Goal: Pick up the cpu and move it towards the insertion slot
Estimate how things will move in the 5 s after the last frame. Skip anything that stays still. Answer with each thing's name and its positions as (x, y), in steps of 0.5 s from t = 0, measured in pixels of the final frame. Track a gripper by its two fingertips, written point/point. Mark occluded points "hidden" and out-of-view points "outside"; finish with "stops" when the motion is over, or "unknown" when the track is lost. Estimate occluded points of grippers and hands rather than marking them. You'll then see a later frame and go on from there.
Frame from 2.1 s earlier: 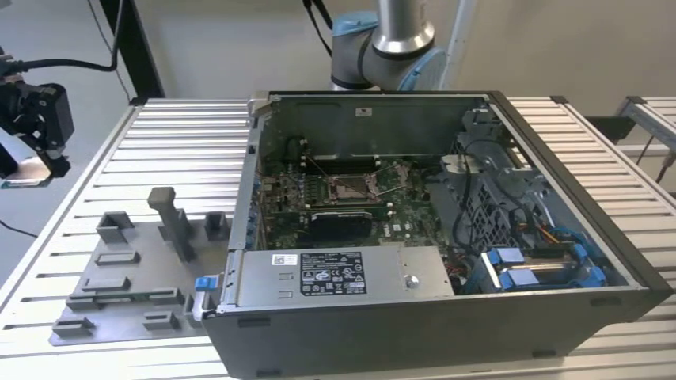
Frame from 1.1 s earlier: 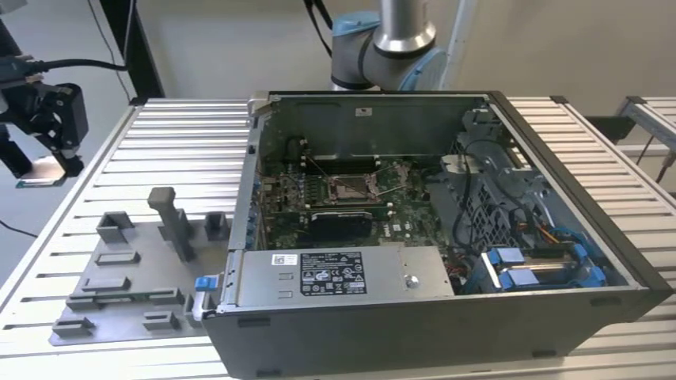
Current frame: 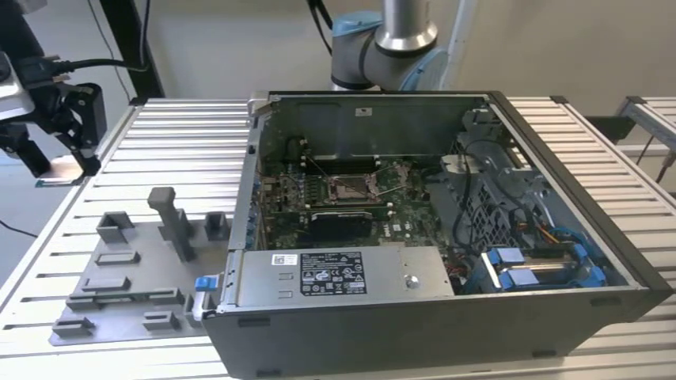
square CPU chip: (61, 171) (69, 170) (77, 170) (87, 169) (97, 169) (107, 169) (117, 168) (129, 168) (142, 168) (152, 167) (163, 167)
gripper: (69, 169)/(69, 169) (75, 168)/(75, 168) (83, 168)/(83, 168) (92, 168)/(92, 168) (103, 168)/(103, 168) (113, 168)/(113, 168) (122, 167)/(122, 167) (134, 167)/(134, 167) (146, 167)/(146, 167) (157, 167)/(157, 167) (167, 167)/(167, 167)

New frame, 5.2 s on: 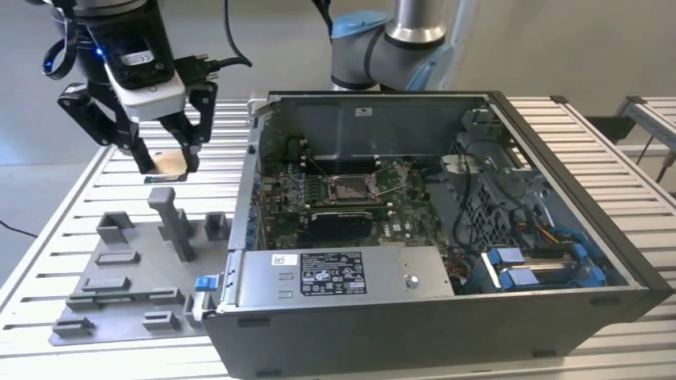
square CPU chip: (167, 167) (183, 166) (200, 165) (216, 165) (236, 164) (256, 164) (276, 163) (296, 162) (316, 162) (335, 161) (355, 160)
gripper: (171, 167)/(171, 167) (182, 167)/(182, 167) (198, 167)/(198, 167) (217, 167)/(217, 167) (237, 166)/(237, 166) (257, 166)/(257, 166) (276, 166)/(276, 166) (295, 166)/(295, 166) (314, 166)/(314, 166) (333, 165)/(333, 165) (352, 165)/(352, 165)

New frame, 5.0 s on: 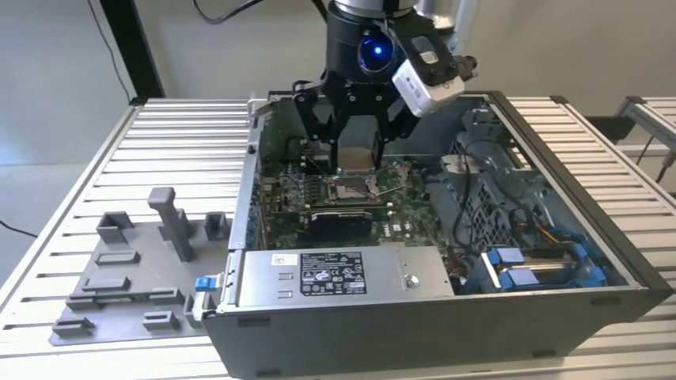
square CPU chip: (355, 160) (363, 159) (364, 158) (362, 150) (362, 143) (362, 137) (363, 131) (363, 125) (362, 119) (361, 113) (360, 108)
gripper: (352, 165)/(352, 165) (360, 165)/(360, 165) (360, 164)/(360, 164) (358, 154)/(358, 154) (359, 145)/(359, 145) (360, 138)/(360, 138) (360, 131)/(360, 131) (360, 127)/(360, 127) (360, 124)/(360, 124) (359, 118)/(359, 118) (357, 110)/(357, 110)

